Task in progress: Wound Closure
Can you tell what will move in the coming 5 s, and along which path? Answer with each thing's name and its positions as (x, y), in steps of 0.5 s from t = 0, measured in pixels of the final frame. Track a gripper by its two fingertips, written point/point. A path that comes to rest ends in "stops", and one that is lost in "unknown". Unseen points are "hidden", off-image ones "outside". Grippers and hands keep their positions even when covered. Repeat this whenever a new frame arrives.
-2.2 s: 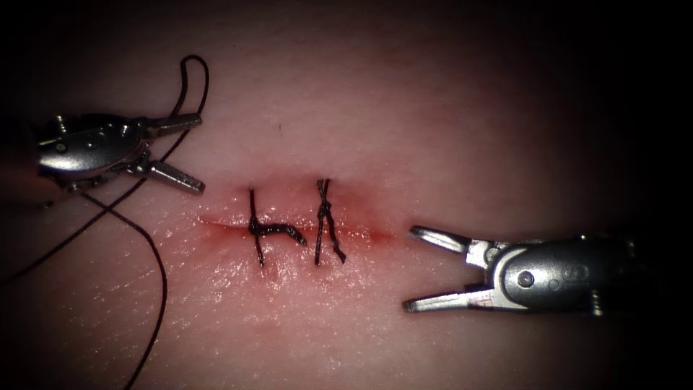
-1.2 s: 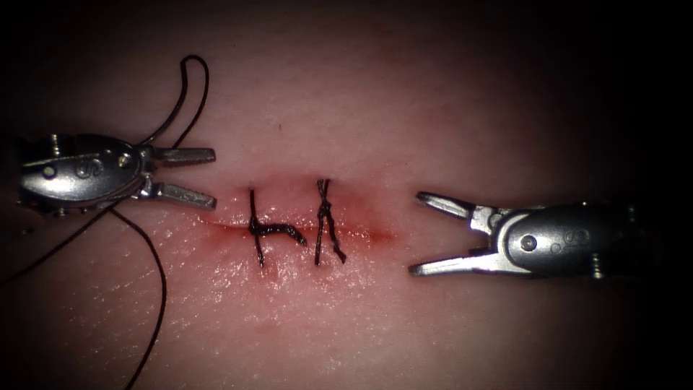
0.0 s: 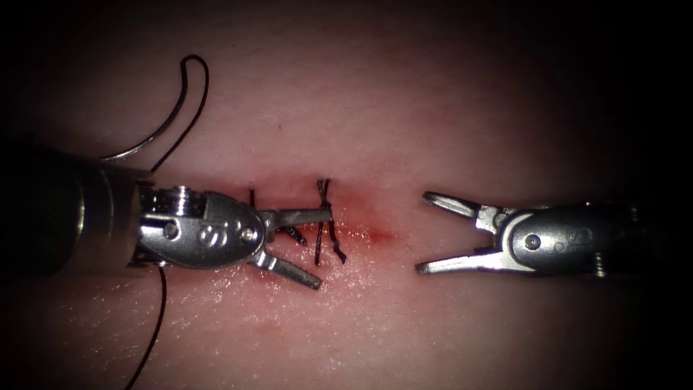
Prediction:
short black suture tail: (336, 239) (336, 239) (332, 233) (328, 226) (325, 222) (323, 219) (323, 219) hidden hidden hidden hidden
left gripper: (331, 214)/(319, 285) (350, 217)/(338, 283) (346, 224)/(340, 257) (338, 226)/(336, 238) (333, 221)/(331, 233) (329, 218)/(327, 230) (329, 218)/(328, 230) (327, 216)/(326, 229) stops
right gripper: (424, 196)/(417, 269) (424, 197)/(417, 270) (422, 199)/(414, 271) (393, 197)/(386, 267) (349, 193)/(342, 261) (310, 189)/(303, 256) (294, 185)/(287, 252) (278, 180)/(270, 247) (262, 174)/(253, 242) (252, 170)/(242, 238) (251, 189)/(246, 227)

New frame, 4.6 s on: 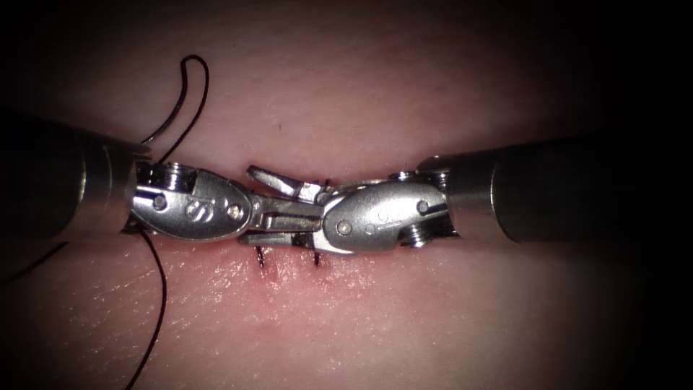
short black suture tail: hidden hidden (297, 216) (283, 211) (283, 210) hidden hidden hidden (269, 216) (225, 203) hidden
left gripper: (323, 212)/(322, 225) (324, 213)/(322, 226) (307, 213)/(305, 226) (284, 207)/(282, 221) (285, 205)/(283, 219) (299, 212)/(297, 226) (306, 216)/(304, 230) (302, 216)/(299, 230) (273, 210)/(271, 224) (227, 199)/(225, 212) (277, 142)/(276, 155)
right gripper: (248, 170)/(238, 239) (252, 194)/(248, 224) (279, 175)/(267, 236) (327, 165)/(309, 239) (284, 169)/(269, 243) (246, 163)/(236, 231) (232, 185)/(228, 220) (232, 192)/(230, 219) (273, 169)/(258, 239) (316, 186)/(304, 259) (374, 198)/(358, 271)

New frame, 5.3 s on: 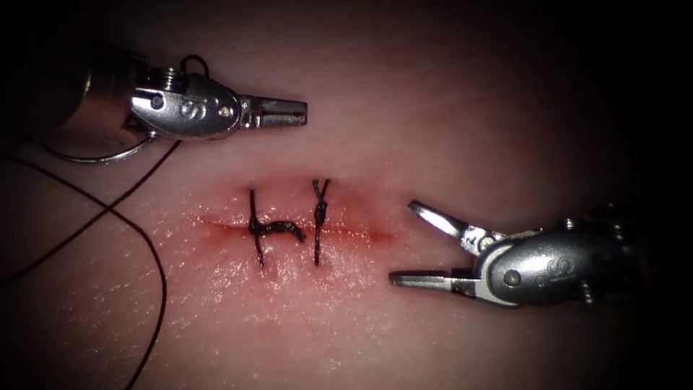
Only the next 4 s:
short black suture tail: hidden (301, 132) (287, 128) (269, 140) (258, 140) stops
left gripper: (306, 107)/(306, 120) (310, 133)/(309, 144) (296, 126)/(302, 182) (260, 131)/(264, 193) (235, 126)/(241, 188) (223, 124)/(230, 190) (203, 167)/(207, 223) (213, 207)/(217, 249) (217, 214)/(220, 264)

